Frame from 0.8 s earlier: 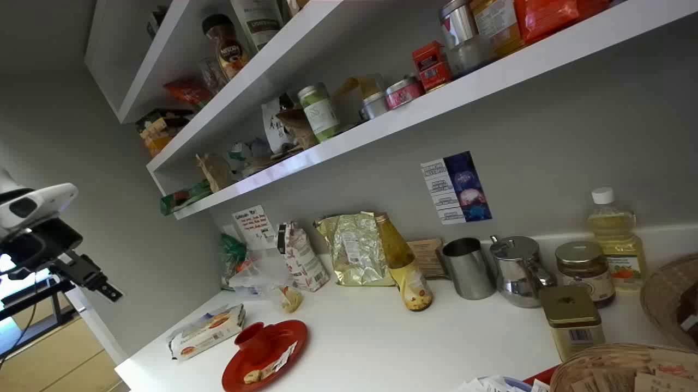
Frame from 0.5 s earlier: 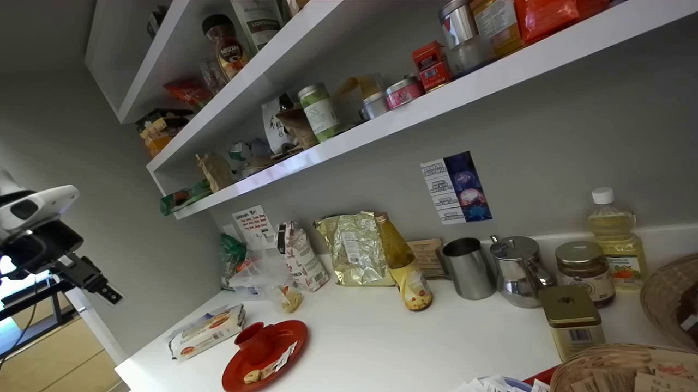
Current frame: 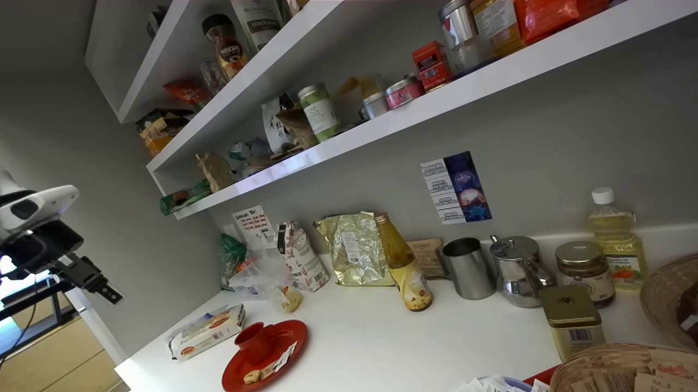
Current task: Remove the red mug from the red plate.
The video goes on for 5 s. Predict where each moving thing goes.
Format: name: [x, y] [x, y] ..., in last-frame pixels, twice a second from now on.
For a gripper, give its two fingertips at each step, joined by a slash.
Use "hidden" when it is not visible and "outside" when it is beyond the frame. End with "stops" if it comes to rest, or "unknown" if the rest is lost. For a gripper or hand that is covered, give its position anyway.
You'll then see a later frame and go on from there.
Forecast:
gripper: [122, 302]/[122, 302] [150, 257]/[143, 261] [192, 243]/[179, 248] [221, 257]/[209, 257] [233, 290]/[223, 287] [250, 316]/[242, 310] [250, 327]/[242, 319] [256, 339]/[248, 329] [262, 349]/[254, 340] [264, 356]/[260, 352] [261, 356]/[260, 355]

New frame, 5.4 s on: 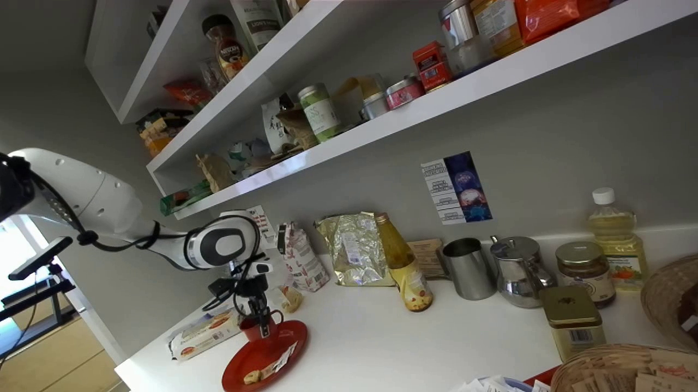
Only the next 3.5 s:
red mug: [260, 329] [271, 316] [280, 340] [280, 351] [280, 364] [280, 372] [279, 378] [278, 383]
gripper: [267, 339]/[266, 338] [276, 322]/[275, 322] [286, 354]/[285, 353] [284, 365]/[284, 363] [283, 378]/[282, 377] [282, 389]/[282, 388] outside outside

